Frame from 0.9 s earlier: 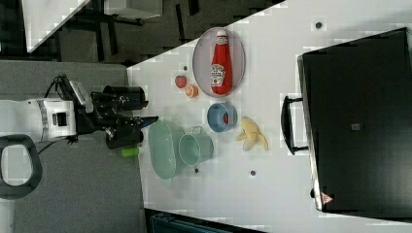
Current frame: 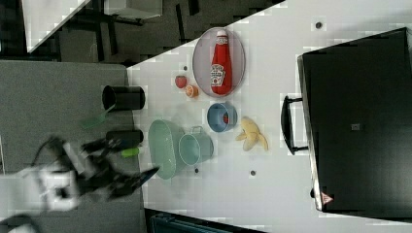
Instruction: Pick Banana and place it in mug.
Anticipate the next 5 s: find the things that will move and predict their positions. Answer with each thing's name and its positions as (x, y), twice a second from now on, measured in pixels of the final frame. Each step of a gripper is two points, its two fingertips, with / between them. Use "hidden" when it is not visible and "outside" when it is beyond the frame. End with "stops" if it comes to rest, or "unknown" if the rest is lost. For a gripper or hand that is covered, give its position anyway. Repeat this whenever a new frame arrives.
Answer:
yellow peeled toy banana: (252, 133) (252, 133) (252, 133) (251, 132) (250, 131) (241, 130) (198, 132) (159, 136) (168, 141) (180, 146) (192, 151)
black robot gripper: (138, 143)/(159, 168) (200, 137)/(219, 154) (234, 133)/(252, 146) (241, 133)/(257, 142) (246, 135)/(256, 140) (241, 137)/(247, 139) (197, 141)/(205, 144) (159, 146)/(167, 150) (166, 146)/(175, 154) (175, 146)/(184, 158) (183, 146)/(194, 162)

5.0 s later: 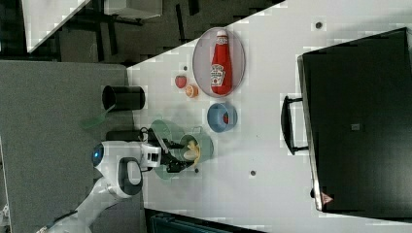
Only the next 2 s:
black robot gripper: (184, 146)/(194, 162) (172, 133)/(184, 152) (156, 130)/(172, 157) (141, 128)/(159, 162) (133, 126)/(153, 165)

